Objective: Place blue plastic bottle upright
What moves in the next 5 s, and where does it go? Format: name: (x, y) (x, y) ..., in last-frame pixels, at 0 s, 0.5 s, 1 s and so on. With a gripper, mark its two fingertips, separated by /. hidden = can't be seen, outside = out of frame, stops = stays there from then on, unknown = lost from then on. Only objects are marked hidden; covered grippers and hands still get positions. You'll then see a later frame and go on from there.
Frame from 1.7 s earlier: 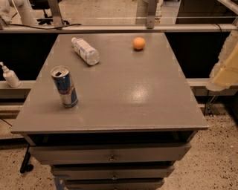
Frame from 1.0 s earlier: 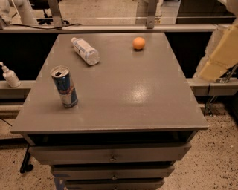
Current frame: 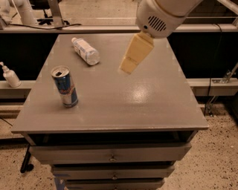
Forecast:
clear plastic bottle with blue label: (86, 52) (86, 52) (86, 52) (86, 52) (86, 52) (86, 52) (86, 52) (86, 52) (86, 51) (87, 50) (88, 40)
robot gripper with yellow fingers: (124, 73)/(127, 69) (120, 72)/(124, 67) (107, 62)/(111, 58) (89, 48)/(94, 45) (76, 43)/(82, 40) (68, 43)/(76, 39) (65, 45)/(76, 39) (66, 49)/(83, 41) (71, 53)/(88, 44) (77, 54)/(90, 45) (78, 44)/(90, 35)

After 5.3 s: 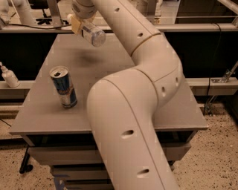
clear plastic bottle with blue label: (89, 31) (96, 19) (99, 16) (93, 26) (91, 30) (93, 35) (97, 36) (102, 42) (105, 48) (106, 52) (106, 52)
robot gripper with yellow fingers: (77, 35)/(90, 26) (82, 18)/(95, 10) (82, 9)/(95, 1) (77, 26)/(91, 14) (77, 30)/(91, 17) (80, 36)/(96, 22) (84, 37)/(100, 23) (90, 42)/(107, 30) (94, 48)/(110, 36) (95, 51)/(112, 40) (95, 52)/(112, 40)

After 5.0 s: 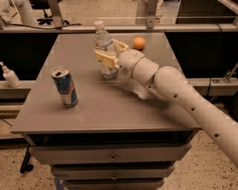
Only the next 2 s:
clear plastic bottle with blue label: (106, 52) (106, 52) (107, 53) (112, 51) (110, 52)
robot gripper with yellow fingers: (95, 52)/(112, 40) (96, 53)/(113, 42) (95, 63)/(124, 44) (97, 73)/(135, 47) (99, 75)/(138, 49)

